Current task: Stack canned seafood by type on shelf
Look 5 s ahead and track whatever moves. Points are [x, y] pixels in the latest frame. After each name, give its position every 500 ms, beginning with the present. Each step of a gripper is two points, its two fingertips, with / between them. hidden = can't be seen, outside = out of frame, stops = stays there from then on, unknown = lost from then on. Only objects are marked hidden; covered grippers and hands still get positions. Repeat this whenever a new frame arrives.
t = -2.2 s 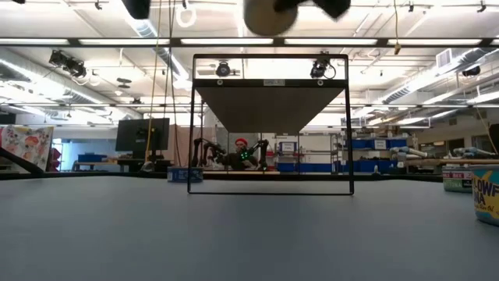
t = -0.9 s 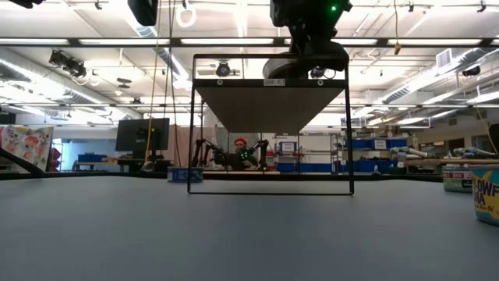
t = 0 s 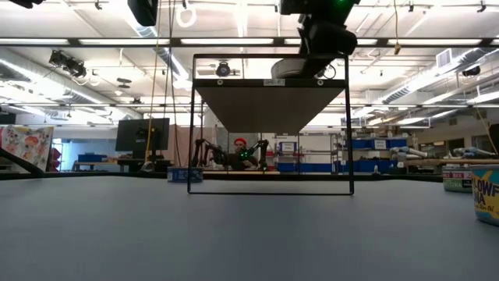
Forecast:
robot's left gripper: outside outside outside outside outside [177, 31]/[177, 31] [173, 78]/[173, 78] [171, 105]/[171, 105] [169, 147]/[168, 148] [179, 147]/[179, 147] [184, 161]/[184, 161]
robot's right gripper: [302, 83]/[297, 73] [301, 85]/[297, 78] [298, 83]/[295, 78] [288, 70]/[287, 71] [283, 39]/[282, 40] outside outside outside outside outside outside

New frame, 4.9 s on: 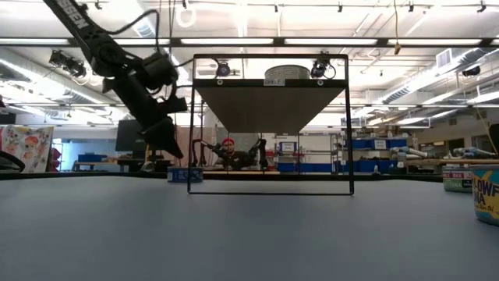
blue tuna can: [185, 175] [172, 175] [160, 176] [141, 176] [117, 177] [103, 178] [80, 180] stops
robot's left gripper: [182, 156]/[182, 156] [175, 172]/[175, 172] [151, 175]/[151, 175] [133, 170]/[133, 170] [116, 172]/[116, 172] [99, 169]/[99, 169] [81, 164]/[81, 164] [72, 157]/[72, 157] [50, 156]/[50, 156] [52, 155]/[52, 155] [56, 155]/[56, 155]
robot's right gripper: outside outside outside outside outside [249, 36]/[249, 36] [253, 77]/[253, 77] [249, 82]/[249, 82] [244, 66]/[244, 66] [236, 82]/[236, 82] [239, 85]/[239, 85]

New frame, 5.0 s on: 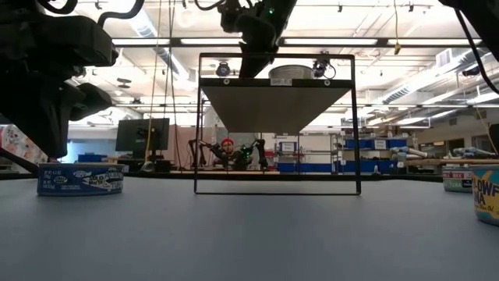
blue tuna can: [80, 180] [80, 180] [80, 180] [80, 180] [80, 180] [78, 178] [74, 175] [92, 147] [125, 104] [158, 60] [186, 71]
robot's left gripper: [56, 155]/[56, 155] [55, 155]/[55, 155] [55, 155]/[55, 155] [55, 155]/[55, 154] [79, 128]/[66, 129] [71, 167]/[50, 175] [68, 172]/[67, 173] [72, 112]/[72, 112] [111, 46]/[111, 46] [156, 46]/[156, 46] [192, 61]/[192, 61]
robot's right gripper: [239, 85]/[239, 85] [232, 33]/[232, 33] [248, 84]/[248, 84] [242, 73]/[242, 74] [255, 30]/[255, 30] [277, 34]/[277, 34] [275, 32]/[275, 32] [281, 27]/[281, 27] [288, 20]/[287, 20] [289, 20]/[289, 20] [295, 24]/[295, 24]

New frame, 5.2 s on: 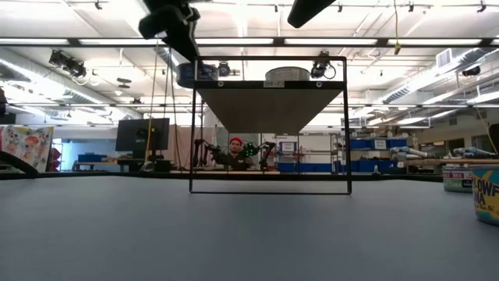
blue tuna can: [197, 76] [212, 79] [225, 80] hidden hidden hidden hidden hidden hidden hidden hidden
robot's left gripper: [199, 64]/[199, 64] [216, 64]/[216, 64] [241, 71]/[241, 71] [251, 90]/[251, 90] [249, 94]/[249, 94] [250, 98]/[250, 98] [249, 98]/[249, 99] [253, 79]/[252, 81] [255, 61]/[255, 61] [237, 24]/[236, 24] [203, 5]/[202, 4]
robot's right gripper: [298, 25]/[298, 25] [308, 33]/[308, 33] [315, 38]/[315, 38] [323, 43]/[323, 43] [323, 43]/[323, 43] [324, 43]/[324, 43] [327, 45]/[327, 45] [331, 46]/[331, 46] [332, 41]/[332, 41] [329, 77]/[329, 77] outside

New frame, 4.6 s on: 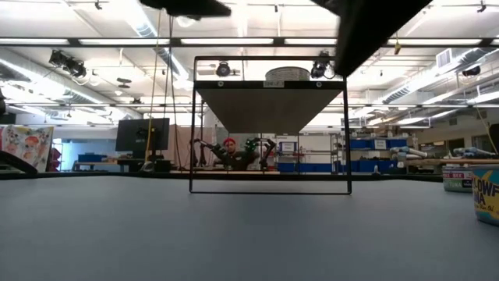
teal and yellow tuna can: [496, 195] [496, 195] [496, 195] [454, 201] [430, 202] [427, 202] [427, 202] [418, 196] [396, 182] [374, 167] [355, 149]
robot's left gripper: [230, 17]/[229, 16] [193, 5]/[191, 4] [148, 23]/[146, 22] [149, 23]/[146, 22] [147, 40]/[145, 39] [152, 65]/[149, 64] [152, 62]/[150, 62] stops
robot's right gripper: [347, 73]/[347, 73] outside outside outside outside [439, 112]/[438, 113] outside/[480, 137] outside/[482, 173] [497, 190]/[474, 183] [431, 136]/[429, 136] [378, 80]/[377, 81]

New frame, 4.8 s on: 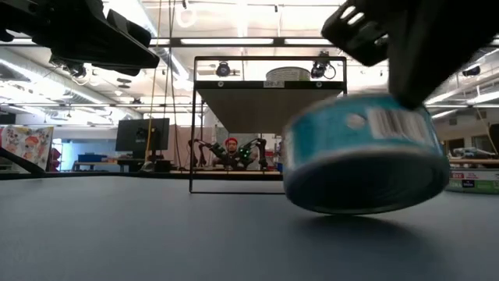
teal and yellow tuna can: [365, 154] [341, 143] [317, 132] [297, 132] [285, 129] [251, 128] [242, 120] [243, 115] [248, 129] [252, 154] [287, 158]
robot's left gripper: [153, 61]/[151, 60] [153, 61]/[151, 60] [146, 55]/[143, 54] [174, 52]/[157, 43] [220, 75]/[194, 61] [232, 86]/[207, 81] [231, 87]/[210, 86] [224, 93]/[209, 94] [218, 85]/[208, 89] [214, 12]/[206, 14] outside
robot's right gripper: [405, 102]/[404, 102] [367, 55]/[367, 56] [328, 54]/[328, 54] [305, 59]/[305, 59] [294, 60]/[294, 61] [261, 66]/[261, 66] [250, 57]/[250, 58] [245, 55]/[245, 55] outside/[273, 7] outside outside

